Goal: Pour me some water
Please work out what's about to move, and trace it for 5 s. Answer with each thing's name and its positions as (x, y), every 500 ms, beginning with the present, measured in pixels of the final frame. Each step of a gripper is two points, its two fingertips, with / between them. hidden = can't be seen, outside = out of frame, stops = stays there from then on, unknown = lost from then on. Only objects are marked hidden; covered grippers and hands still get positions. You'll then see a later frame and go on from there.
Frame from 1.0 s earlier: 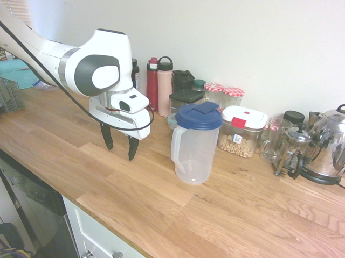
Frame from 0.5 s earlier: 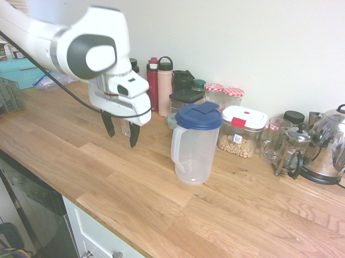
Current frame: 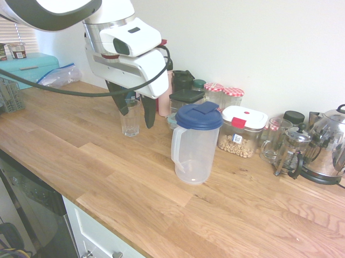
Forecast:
clear plastic pitcher with blue lid: (196, 143) (196, 143) (196, 143) (195, 143) (185, 132) (171, 117) (148, 97) (137, 96) (136, 99) (142, 107) (149, 105)
gripper: (152, 123)/(129, 112) (183, 144)/(159, 130) (189, 146)/(165, 136) (182, 145)/(168, 139) (177, 143)/(172, 141) (173, 136)/(170, 136) (138, 90)/(136, 89) (134, 84)/(132, 84) (135, 84)/(133, 85) (141, 88)/(139, 89) (147, 82)/(145, 83)

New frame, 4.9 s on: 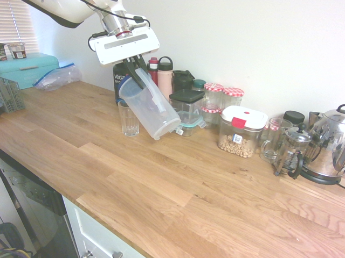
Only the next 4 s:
clear plastic pitcher with blue lid: (149, 105) (153, 105) (153, 96) (158, 89) (177, 113) (198, 123) (196, 135) (196, 141) (196, 142)
gripper: (146, 82)/(144, 83) (149, 84)/(148, 84) (146, 73)/(144, 74) (156, 74)/(153, 74) (168, 103)/(166, 102) (186, 119)/(184, 118) (181, 134)/(179, 133) (179, 140)/(178, 139) (184, 142)/(177, 138)

